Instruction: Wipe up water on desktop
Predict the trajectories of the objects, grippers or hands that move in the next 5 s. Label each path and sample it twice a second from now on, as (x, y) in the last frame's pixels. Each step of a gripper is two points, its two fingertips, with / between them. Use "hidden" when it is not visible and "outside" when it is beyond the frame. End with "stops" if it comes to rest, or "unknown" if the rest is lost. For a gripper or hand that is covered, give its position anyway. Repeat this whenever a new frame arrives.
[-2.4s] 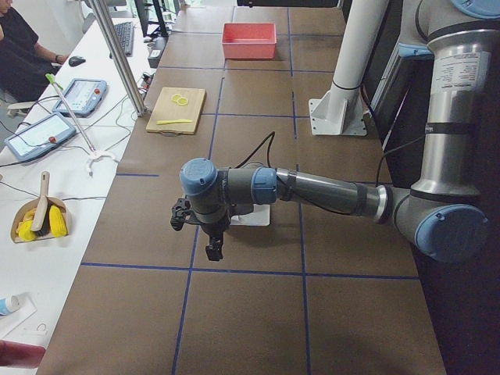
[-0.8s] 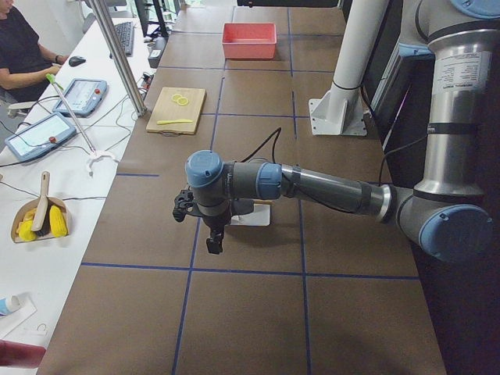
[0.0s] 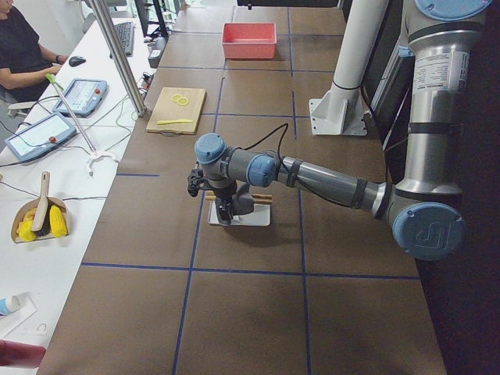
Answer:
dark grey cloth: (234, 204) (234, 205) (234, 205) (232, 196) (228, 176) (235, 146) (241, 117) (237, 104) (236, 94) (239, 88) (243, 82)
robot's left gripper: (231, 217)/(234, 195) (230, 211)/(232, 190) (230, 209)/(231, 195) (229, 195)/(229, 194) (225, 161)/(225, 160) (237, 120)/(237, 119) (237, 100)/(237, 100) (231, 88)/(231, 88) (234, 83)/(233, 82) (236, 77)/(236, 76) (240, 72)/(240, 71)
robot's right gripper: (251, 11)/(250, 6) (251, 12)/(250, 6) (251, 12)/(250, 6) (251, 12)/(250, 7) (250, 13)/(249, 8) (247, 22)/(245, 17) (246, 35)/(244, 31) (246, 47)/(242, 45) (246, 58)/(241, 54) (251, 69)/(244, 64) (254, 73)/(247, 67)

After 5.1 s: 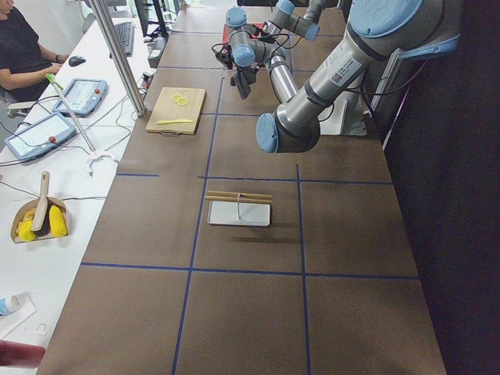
dark grey cloth: (244, 81) (251, 80) (252, 79) (252, 79) (252, 79) (254, 79) (259, 77) (260, 79) (257, 89) (255, 98) (255, 89)
robot's left gripper: (241, 71)/(241, 71) (249, 70)/(248, 69) (251, 70)/(250, 70) (251, 70)/(251, 69) (251, 69)/(247, 65) (242, 64)/(231, 55) (234, 73)/(224, 62) (230, 88)/(222, 75) (224, 96)/(216, 83) (223, 100)/(216, 86) (221, 102)/(214, 88)
robot's right gripper: (255, 73)/(247, 67) (254, 74)/(247, 67) (255, 76)/(248, 69) (251, 75)/(249, 73) (251, 74)/(250, 74) (253, 74)/(252, 73) (256, 73)/(256, 72) (257, 71)/(257, 70) (255, 87)/(256, 86) (255, 98)/(256, 97) (256, 83)/(257, 82)

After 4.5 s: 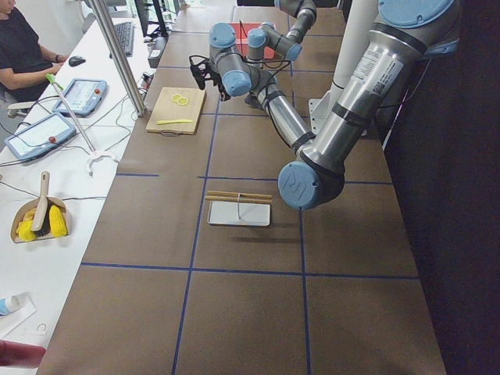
dark grey cloth: (255, 98) (255, 89) (256, 80) (253, 88) (252, 92) (255, 78) (250, 89) (252, 83) (254, 70) (252, 39) (250, 23)
robot's left gripper: (223, 100)/(216, 86) (221, 102)/(214, 88) (219, 103)/(211, 88) (218, 103)/(211, 88) (217, 104)/(209, 88) (216, 106)/(208, 90) (216, 107)/(208, 90) (216, 107)/(208, 90) (215, 107)/(207, 91) stops
robot's right gripper: (255, 98)/(256, 97) (256, 82)/(257, 81) (257, 76)/(257, 75) (253, 94)/(253, 93) (253, 92)/(253, 91) (255, 75)/(255, 74) (253, 87)/(254, 86) (253, 93)/(253, 92) (253, 71)/(254, 70) (246, 32)/(247, 32) (251, 16)/(251, 15)

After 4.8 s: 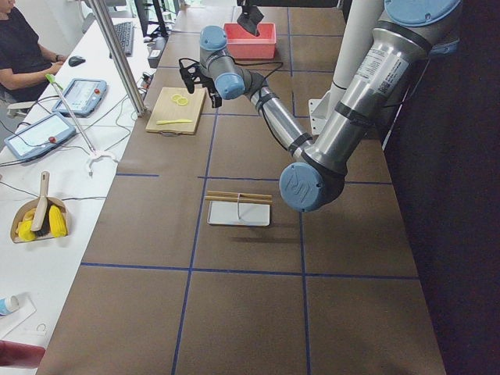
dark grey cloth: (250, 20) (249, 26) (248, 32) (247, 37) stops
robot's left gripper: (214, 107)/(205, 88) (214, 106)/(205, 87) (213, 106)/(205, 87) (209, 119)/(203, 99) (192, 153)/(194, 132) (183, 202)/(194, 181) (195, 259)/(208, 234) (203, 272)/(215, 244) (212, 273)/(220, 245) (212, 273)/(219, 245) (204, 270)/(215, 243)
robot's right gripper: (249, 17)/(249, 17) (251, 19)/(251, 18) (249, 31)/(249, 29) (244, 25)/(246, 18) (242, 8)/(243, 1) (243, 1)/outside (243, 0)/outside (245, 2)/outside (247, 5)/outside (249, 9)/(249, 3) (248, 10)/(248, 4)

